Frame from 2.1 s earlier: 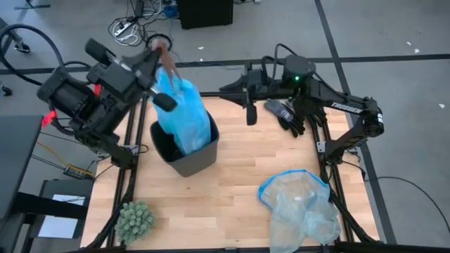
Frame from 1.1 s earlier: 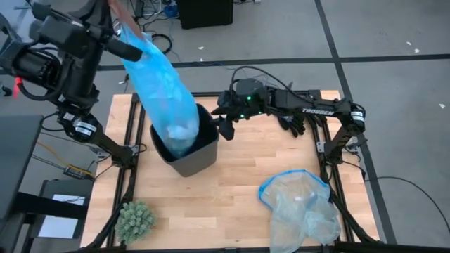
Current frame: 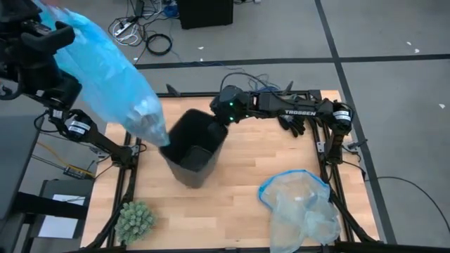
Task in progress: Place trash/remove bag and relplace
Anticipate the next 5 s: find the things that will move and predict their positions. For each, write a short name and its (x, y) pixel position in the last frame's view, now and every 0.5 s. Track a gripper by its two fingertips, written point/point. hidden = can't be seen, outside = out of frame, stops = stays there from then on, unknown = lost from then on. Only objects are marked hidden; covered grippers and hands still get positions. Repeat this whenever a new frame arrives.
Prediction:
filled blue trash bag: (110, 77) (115, 80) (124, 79) (165, 94) (191, 108) (192, 115) (179, 101) (151, 90) (148, 103) (153, 112) (154, 112)
dark gray trash bin: (193, 148) (209, 142) (229, 133) (238, 136) (240, 142) (239, 147) (237, 154) (236, 153) (233, 153) (231, 155) (228, 153)
robot's left gripper: outside outside outside (148, 11)/(148, 11) (193, 65)/(193, 65) (181, 75)/(181, 75) (147, 35)/(147, 35) (141, 31)/(141, 31) (162, 73)/(163, 73) (177, 96)/(182, 102) (183, 96)/(191, 104)
robot's right gripper: (207, 127)/(209, 123) (219, 121)/(220, 120) (245, 108)/(246, 107) (248, 112)/(248, 110) (248, 115)/(249, 114) (245, 121)/(246, 120) (243, 127)/(244, 126) (243, 126)/(243, 125) (238, 125)/(239, 124) (236, 128)/(237, 127) (234, 125)/(234, 123)

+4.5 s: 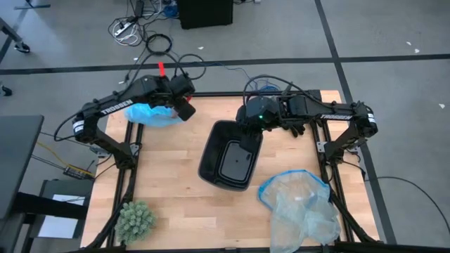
filled blue trash bag: (153, 112) (154, 112) (154, 112) (154, 111) (153, 110) (155, 109) (162, 113) (164, 113) (165, 110) (164, 109) (163, 107)
dark gray trash bin: (231, 155) (228, 153) (225, 151) (224, 149) (229, 146) (232, 142) (227, 143) stops
robot's left gripper: (177, 96)/(182, 102) (183, 96)/(191, 104) (175, 89)/(184, 98) (158, 81)/(169, 89) (164, 71)/(178, 78) (175, 74)/(190, 85) (174, 69)/(191, 80) (193, 84)/(206, 99) (212, 96)/(224, 112) (213, 107)/(225, 125) (209, 110)/(222, 127)
robot's right gripper: (236, 128)/(237, 127) (234, 125)/(234, 123) (226, 118)/(226, 117) (220, 126)/(219, 124) (221, 121)/(221, 117) (218, 117)/(219, 107) (221, 106)/(223, 95) (250, 116)/(251, 106) (278, 142)/(279, 135) (274, 171)/(275, 165) (280, 179)/(281, 171)

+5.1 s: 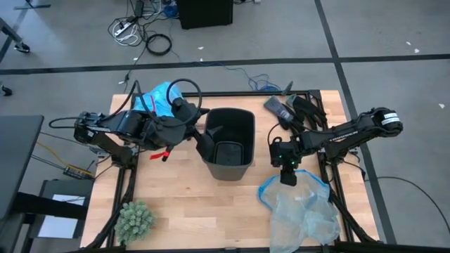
clear bag with blue rim: (299, 209) (295, 207) (291, 206) (283, 156) (276, 107) (262, 102) (247, 107) (235, 108) (225, 104) (225, 107) (229, 124)
robot's left gripper: (210, 110)/(222, 126) (209, 110)/(221, 127) (206, 116)/(218, 131) (205, 114)/(218, 129) (206, 109)/(219, 124) (207, 109)/(220, 124) (207, 110)/(220, 124) (200, 108)/(213, 120) (195, 105)/(208, 118) (190, 95)/(203, 108) (192, 98)/(204, 111)
robot's right gripper: (281, 179)/(282, 172) (285, 179)/(285, 178) (274, 172)/(274, 172) (283, 131)/(283, 131) (276, 91)/(276, 91) (270, 75)/(270, 75) (256, 60)/(256, 60) (247, 48)/(247, 48) (232, 107)/(232, 107) (246, 150)/(246, 150) (262, 167)/(262, 167)

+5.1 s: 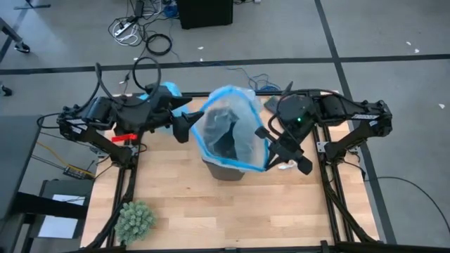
clear bag with blue rim: (230, 128) (235, 141) (234, 139) (233, 138) (233, 138) (231, 142) (228, 152) stops
robot's left gripper: (192, 99)/(204, 112) (203, 101)/(216, 115) (205, 93)/(219, 105) (213, 99)/(226, 112) (220, 114)/(231, 128) (220, 116)/(230, 131) (215, 110)/(227, 125) (214, 112)/(226, 126) (214, 112)/(226, 127) (202, 118)/(215, 133) (199, 112)/(212, 127)
robot's right gripper: (264, 170)/(264, 170) (278, 182)/(278, 182) (265, 169)/(264, 168) (263, 137)/(260, 130) (266, 81)/(267, 81) (239, 103)/(239, 103) (227, 123)/(227, 123) (228, 130)/(228, 130) (238, 110)/(239, 105) (251, 104)/(251, 96) (236, 129)/(236, 117)

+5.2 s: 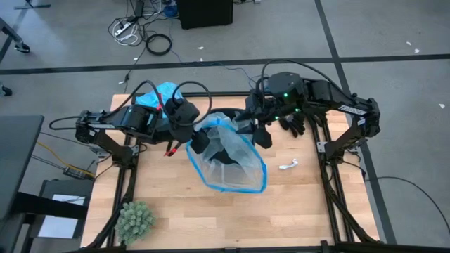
clear bag with blue rim: (228, 153) (228, 153) (230, 144) (231, 134) (232, 135) (232, 135) (232, 136) (232, 138) (232, 140) stops
robot's left gripper: (198, 112)/(211, 127) (194, 112)/(206, 127) (197, 117)/(200, 121) (204, 105)/(204, 106) (201, 108)/(202, 108) (197, 119)/(197, 119) (200, 127)/(200, 127) (202, 123)/(202, 123) stops
robot's right gripper: (236, 132)/(235, 121) (233, 135)/(233, 125) (237, 124)/(237, 124) (248, 106)/(248, 106) (252, 110)/(252, 110) (253, 118)/(253, 118) (252, 126)/(253, 125) (255, 122)/(256, 118) (254, 129)/(255, 124) (253, 125)/(254, 120) (251, 119)/(252, 115)

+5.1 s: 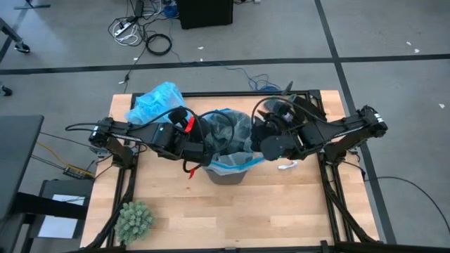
dark gray trash bin: (228, 148) (228, 148) (227, 147) (226, 147) (227, 149) (227, 153) (229, 155) (231, 156) stops
clear bag with blue rim: (231, 142) (231, 142) (228, 141) (225, 141) (225, 144) (227, 148) (228, 149) (229, 149) (229, 151) stops
robot's left gripper: (203, 123)/(203, 124) (202, 124)/(203, 124) (203, 124)/(203, 125) (201, 128)/(201, 129) (202, 127)/(203, 127) (200, 129)/(200, 130) (199, 135)/(200, 136) (201, 135)/(201, 136) (202, 135)/(202, 136) (202, 135)/(202, 136) (204, 139)/(205, 140)
robot's right gripper: (252, 116)/(254, 111) (257, 120)/(258, 115) (237, 162)/(236, 156) (233, 169)/(232, 163) (227, 175)/(227, 175) (231, 182)/(231, 182) (233, 185)/(233, 185) (236, 182)/(236, 181) (236, 182)/(236, 178) (234, 186)/(233, 181) (236, 189)/(236, 189)

